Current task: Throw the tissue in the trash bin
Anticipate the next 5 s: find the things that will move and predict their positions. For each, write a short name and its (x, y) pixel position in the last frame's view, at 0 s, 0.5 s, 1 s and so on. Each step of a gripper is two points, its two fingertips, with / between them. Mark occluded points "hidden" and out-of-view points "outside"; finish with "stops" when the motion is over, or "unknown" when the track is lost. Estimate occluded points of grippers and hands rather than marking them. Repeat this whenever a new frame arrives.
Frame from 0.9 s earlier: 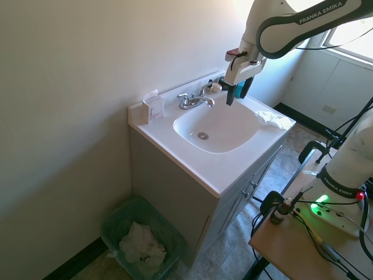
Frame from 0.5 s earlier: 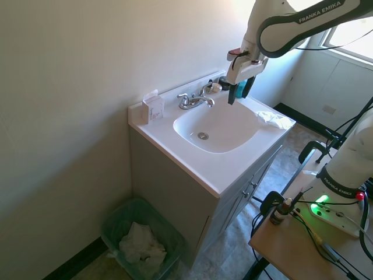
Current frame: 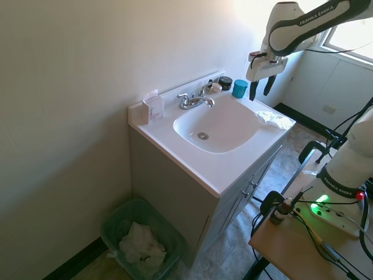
crumpled white tissue: (274, 120) (274, 120) (274, 120) (274, 120) (274, 120) (272, 120) (266, 114) (251, 97) (226, 91) (196, 93) (164, 115)
black two-finger robot gripper: (252, 100)/(265, 95) (258, 107)/(272, 102) (262, 117)/(275, 111) (262, 119)/(273, 115) (262, 121)/(270, 118) (263, 121)/(268, 117) (259, 111)/(263, 108) (245, 94)/(249, 92) (219, 88)/(223, 85) (188, 90)/(192, 87) (156, 115)/(160, 111)

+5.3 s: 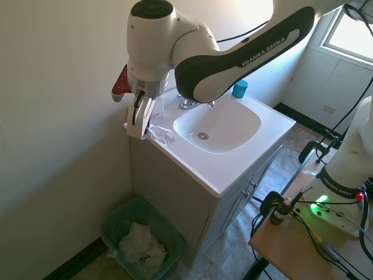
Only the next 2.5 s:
crumpled white tissue: (152, 134) (144, 147) (141, 174) (140, 223) (138, 228) (137, 232)
black two-finger robot gripper: (142, 136)/(146, 132) (136, 150)/(139, 143) (132, 150)/(137, 138) (132, 146)/(139, 131) (137, 135)/(147, 117) (140, 127)/(152, 108)

